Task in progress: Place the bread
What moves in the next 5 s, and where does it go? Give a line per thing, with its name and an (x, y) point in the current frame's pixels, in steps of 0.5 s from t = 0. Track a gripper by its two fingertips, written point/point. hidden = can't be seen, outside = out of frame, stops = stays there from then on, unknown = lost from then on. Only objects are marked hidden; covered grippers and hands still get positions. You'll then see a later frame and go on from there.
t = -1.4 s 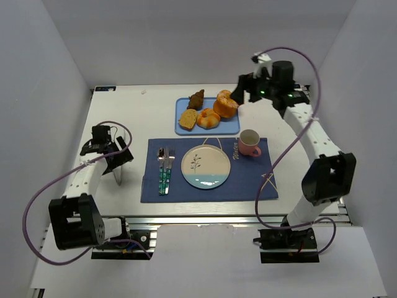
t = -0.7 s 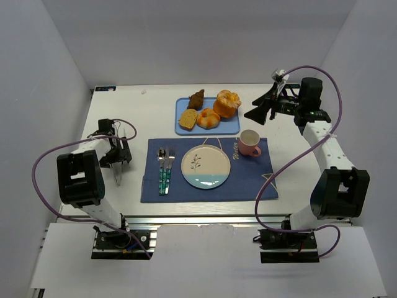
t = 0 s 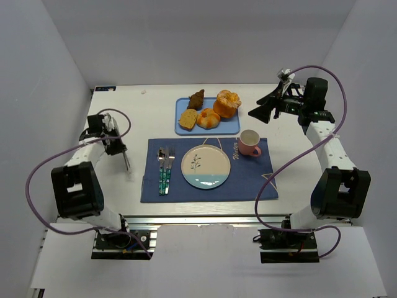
metal tongs: (120, 143) (147, 120) (173, 96) (183, 95) (188, 99) (190, 102) (189, 104) (189, 104) (187, 101) (186, 98) (185, 93)
brown chocolate croissant: (196, 100) (196, 100) (196, 100) (196, 100) (196, 100) (196, 100) (196, 100) (195, 99) (196, 97) (198, 94) (198, 86)
robot's left gripper: (125, 150)/(126, 149) (159, 122)/(164, 119) (172, 98)/(180, 95) (179, 101)/(187, 99) (183, 103)/(191, 103) (184, 105)/(193, 107) (186, 108)/(192, 110) (186, 108)/(189, 109) (185, 106)/(188, 107) (185, 103)/(188, 104) (185, 98)/(187, 98)
robot's right gripper: (248, 112)/(255, 102) (248, 115)/(255, 106) (252, 117)/(259, 108) (252, 117)/(259, 110) (252, 119)/(258, 112) (252, 120)/(258, 112) stops

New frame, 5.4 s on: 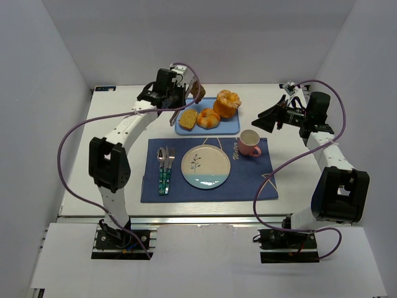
metal tongs: (183, 100) (176, 107) (174, 129) (175, 156) (178, 165) (180, 162) (178, 159) (174, 153) (153, 143) (127, 151) (121, 156)
brown chocolate croissant: (198, 92) (195, 96) (198, 116) (201, 147) (202, 156) (201, 155) (200, 151) (204, 148) stops
robot's left gripper: (183, 104)/(185, 105) (176, 111)/(178, 112) (173, 132)/(176, 133) (175, 161)/(177, 162) (178, 171)/(180, 172) (179, 168)/(181, 169) (176, 163)/(182, 165) (173, 158)/(178, 159) (163, 148)/(168, 148) (121, 154)/(126, 152) (117, 164)/(130, 159)
robot's right gripper: (252, 122)/(257, 115) (252, 123)/(257, 116) (252, 125)/(258, 117) (252, 127)/(258, 119) (251, 130)/(257, 123) (251, 131)/(257, 123) (251, 131)/(257, 124) (251, 131)/(257, 124) (251, 131)/(257, 124) (251, 133)/(257, 126) (251, 135)/(257, 128)

